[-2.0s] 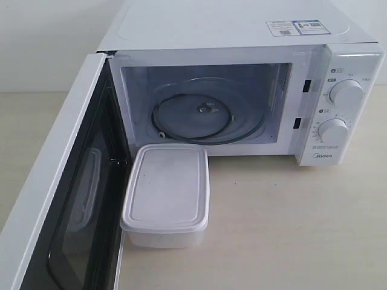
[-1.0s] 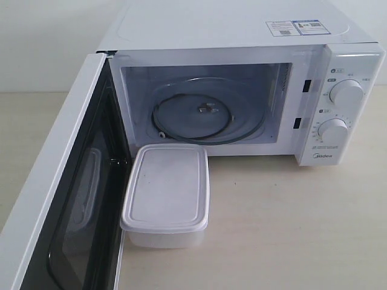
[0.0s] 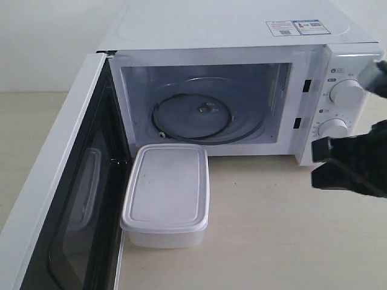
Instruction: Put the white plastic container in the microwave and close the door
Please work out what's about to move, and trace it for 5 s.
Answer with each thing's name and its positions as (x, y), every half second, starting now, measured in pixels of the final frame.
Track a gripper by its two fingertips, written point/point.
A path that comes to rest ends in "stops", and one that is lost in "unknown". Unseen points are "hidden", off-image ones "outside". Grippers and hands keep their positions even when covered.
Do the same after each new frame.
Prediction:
white plastic container: (166, 195) (166, 195) (166, 195) (166, 195) (165, 195) (164, 196) (163, 196) (163, 197) (171, 189) (181, 180) (195, 178)
microwave door: (75, 199) (75, 199) (75, 199) (75, 199) (73, 199) (71, 198) (68, 197) (62, 195) stops
robot's right gripper: (316, 178)/(316, 178) (238, 184)/(239, 184) (210, 171)/(212, 172) (206, 172)/(223, 184) (187, 183)/(206, 191) (189, 182)/(205, 190) (193, 182)/(199, 185) (194, 181)/(199, 184) (198, 178)/(202, 179) (206, 160)/(209, 162) (236, 175)/(240, 177)

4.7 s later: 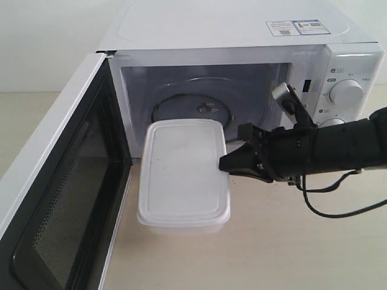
white plastic container: (184, 176) (203, 180) (213, 188) (211, 201) (209, 215) (202, 183) (215, 158) (226, 153) (208, 129) (207, 119) (202, 112)
robot's right gripper: (218, 163)/(222, 165) (247, 171)/(251, 173) (261, 174)/(265, 176) (259, 192)/(263, 195) (247, 207)/(253, 209) (244, 191)/(248, 195) (254, 170)/(258, 175) (259, 166)/(262, 171) (231, 143)/(233, 148) (219, 133)/(221, 137) (218, 122)/(220, 127)

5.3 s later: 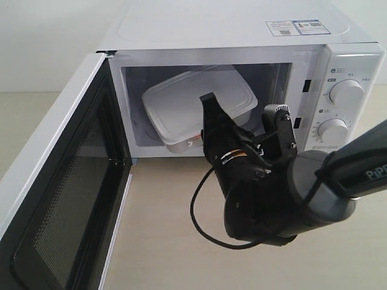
white plastic container: (200, 108) (203, 101) (199, 98) (199, 98) (201, 99) (208, 105) (209, 106) (209, 106) (209, 106) (208, 104) (207, 101)
robot's right gripper: (212, 120)/(214, 125) (217, 115)/(219, 120) (209, 106)/(211, 111) (209, 109)/(211, 114) (210, 109)/(212, 113) (208, 96)/(216, 120) (201, 115)/(214, 136) (185, 142)/(185, 142) (183, 125)/(183, 125) (184, 120)/(184, 120) (181, 125)/(181, 125)

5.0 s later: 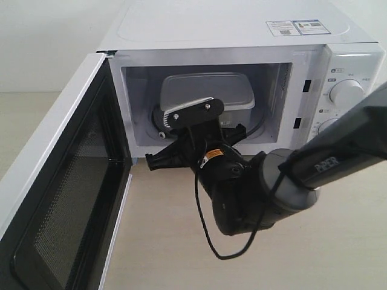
robot's right gripper: (181, 125)/(181, 125) (201, 157)/(201, 157) (199, 233)/(199, 233) (201, 234)/(201, 234) (264, 151)/(264, 151) outside outside outside outside stops

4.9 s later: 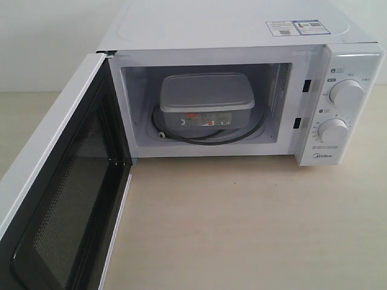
microwave door: (60, 195) (60, 195) (58, 193) (58, 193) (61, 194) (78, 199) (114, 197) (155, 185) (190, 163) (219, 143) (219, 130)
robot's left gripper: outside outside outside outside outside (32, 183)/(33, 185) (86, 153)/(87, 155) (128, 164)/(129, 166) (197, 136)/(198, 138) (221, 103)/(222, 104) (209, 85)/(210, 86)

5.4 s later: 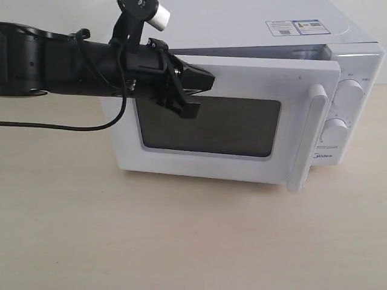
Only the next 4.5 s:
robot's left gripper: (214, 82)/(215, 83) (227, 81)/(228, 82) (211, 74)/(213, 75) (169, 108)/(171, 110) (143, 91)/(144, 94) (143, 99)/(144, 102) stops
robot's right gripper: outside outside outside outside outside (373, 34)/(373, 35) (350, 36)/(350, 36) outside (314, 110)/(315, 110) (272, 98)/(272, 98)

